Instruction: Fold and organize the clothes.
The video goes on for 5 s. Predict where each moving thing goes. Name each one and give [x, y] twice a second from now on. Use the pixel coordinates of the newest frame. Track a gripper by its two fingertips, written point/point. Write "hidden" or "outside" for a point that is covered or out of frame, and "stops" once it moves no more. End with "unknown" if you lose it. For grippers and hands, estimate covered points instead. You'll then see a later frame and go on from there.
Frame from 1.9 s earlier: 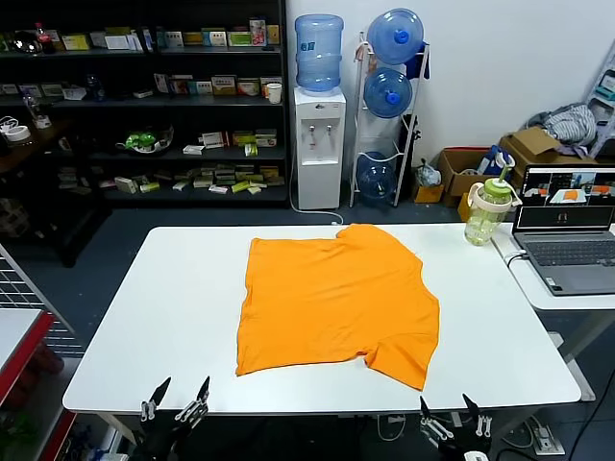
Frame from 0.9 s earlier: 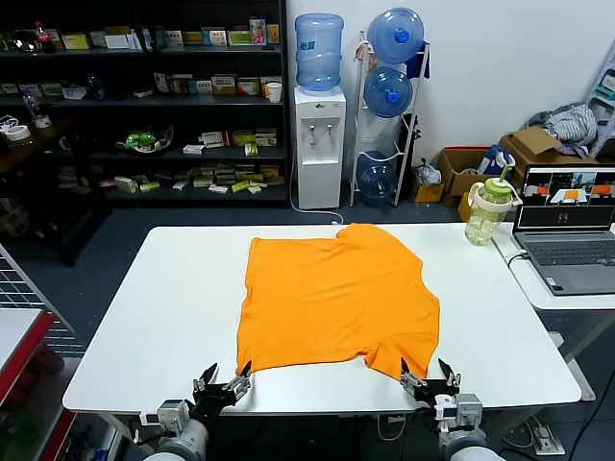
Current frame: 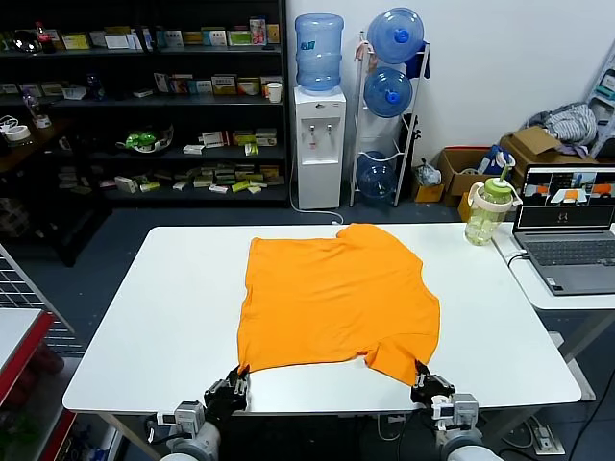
orange T-shirt: [340, 303] [342, 315] [344, 326] [343, 310] [343, 303] [342, 299] [342, 299] [342, 299] [342, 299] [342, 298] [343, 292]
robot's left gripper: [240, 363]/[248, 363] [237, 365]/[239, 365] [222, 377]/[225, 377] [229, 346]/[231, 346] [236, 312]/[238, 312] [227, 304]/[244, 304] [218, 338]/[253, 338] [222, 342]/[256, 341] [230, 339]/[251, 339] [240, 337]/[243, 337] [233, 325]/[235, 325]
robot's right gripper: [419, 362]/[416, 362] [426, 368]/[423, 368] [438, 393]/[435, 393] [434, 343]/[431, 342] [420, 301]/[417, 300] [424, 293]/[404, 292] [451, 326]/[415, 325] [453, 332]/[417, 330] [444, 338]/[419, 336] [433, 339]/[429, 339] [442, 317]/[439, 317]

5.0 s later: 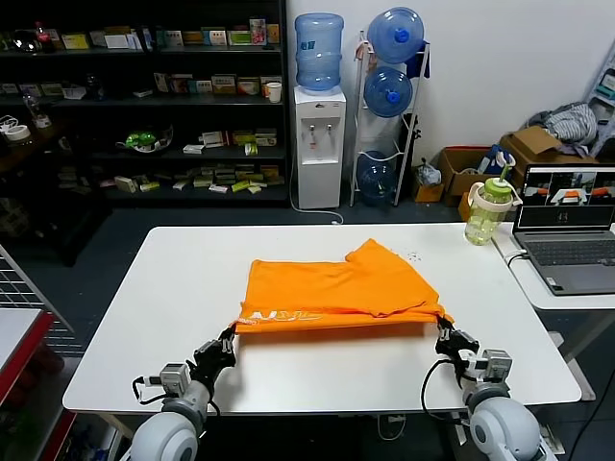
orange T-shirt: [343, 292] [342, 316] [343, 348] [343, 353] [343, 353] [343, 353] [343, 353] [343, 353] [341, 347] [339, 340] [339, 349]
robot's left gripper: [233, 325]/[235, 325] [225, 341]/[227, 341] [216, 388]/[228, 388] [197, 371]/[231, 371] [208, 315]/[242, 313] [226, 298]/[257, 296] [237, 301]/[267, 302] [250, 301]/[265, 302] [259, 298]/[260, 298] [254, 286]/[256, 287] [246, 302]/[248, 302]
robot's right gripper: [442, 317]/[439, 317] [443, 351]/[440, 351] [462, 402]/[448, 402] [473, 358]/[436, 357] [444, 286]/[410, 283] [426, 283]/[395, 280] [408, 287]/[383, 286] [396, 292]/[388, 292] [394, 285]/[391, 285] [397, 270]/[395, 269] [412, 292]/[409, 292]

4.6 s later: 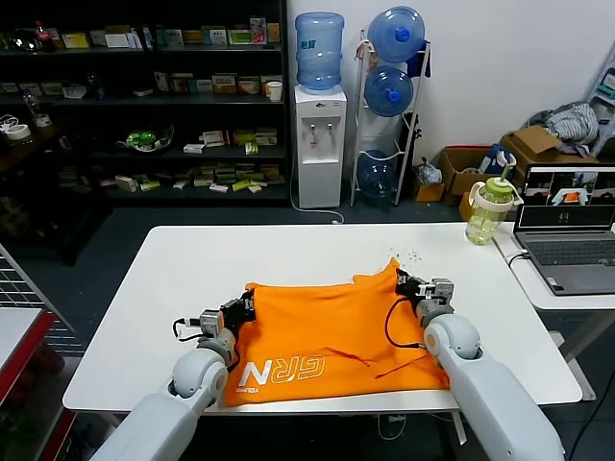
orange T-shirt: [338, 338] [339, 352] [342, 359] [342, 360] [342, 360] [343, 360] [333, 359] [303, 355] [261, 351] [240, 349] [249, 349]
robot's left gripper: [252, 287]/[254, 287] [246, 307]/[248, 307] [250, 334]/[256, 335] [236, 347]/[264, 351] [227, 354]/[263, 357] [235, 361]/[254, 363] [241, 357]/[244, 358] [180, 333]/[183, 333] [112, 309]/[116, 309] [208, 328]/[211, 328] [260, 324]/[263, 324]
robot's right gripper: [400, 272]/[397, 272] [414, 298]/[412, 298] [426, 330]/[418, 330] [446, 340]/[415, 341] [455, 348]/[417, 349] [456, 350]/[418, 351] [456, 348]/[417, 348] [451, 340]/[413, 339] [449, 339]/[411, 338] [459, 351]/[420, 348] [461, 360]/[422, 356]

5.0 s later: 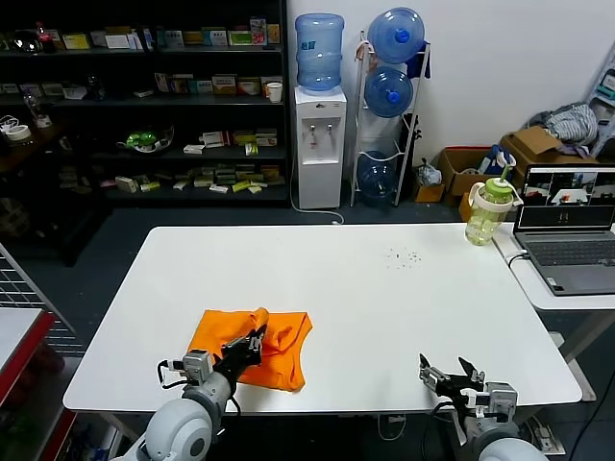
orange T-shirt: [249, 349] [249, 349] [249, 349] [249, 349] [249, 349] [250, 348] [252, 348] [213, 342] [160, 337] [130, 328] [152, 334]
robot's left gripper: [260, 324]/[263, 324] [259, 326]/[279, 326] [206, 320]/[238, 324] [185, 330]/[216, 334] [187, 331]/[211, 333] [199, 336]/[205, 336] [207, 332]/[209, 332] [194, 308]/[196, 309] [118, 312]/[121, 313] [84, 299]/[87, 300] [131, 314]/[133, 314]
robot's right gripper: [461, 360]/[422, 356] [459, 358]/[420, 354] [452, 357]/[413, 354] [451, 358]/[413, 354] [451, 358]/[413, 355] [451, 358]/[413, 355] [451, 358]/[413, 354] [455, 336]/[416, 334] [455, 326]/[415, 326] [455, 325]/[414, 326] [463, 331]/[422, 330]

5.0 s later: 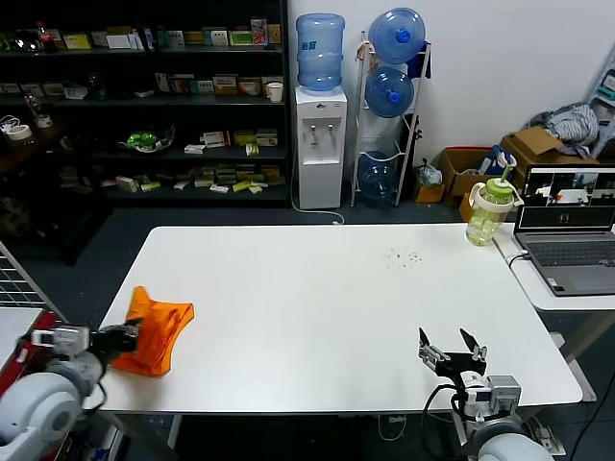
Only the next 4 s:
orange T-shirt: [152, 334] [225, 333] [289, 332] [316, 330] [327, 333] [339, 336] stops
robot's left gripper: [131, 314]/[133, 314] [277, 321]/[279, 321] [333, 311]/[335, 311] [365, 312]/[367, 312] [383, 313]/[386, 313] [371, 306]/[393, 303] [244, 306]/[273, 301] [183, 314]/[217, 317] [165, 315]/[202, 320]
robot's right gripper: [463, 331]/[422, 330] [484, 353]/[441, 347] [487, 361]/[443, 354] [488, 362]/[444, 355] [490, 361]/[446, 354] [486, 346]/[443, 340] [495, 321]/[452, 319] [512, 322]/[468, 321] [515, 325]/[469, 325]

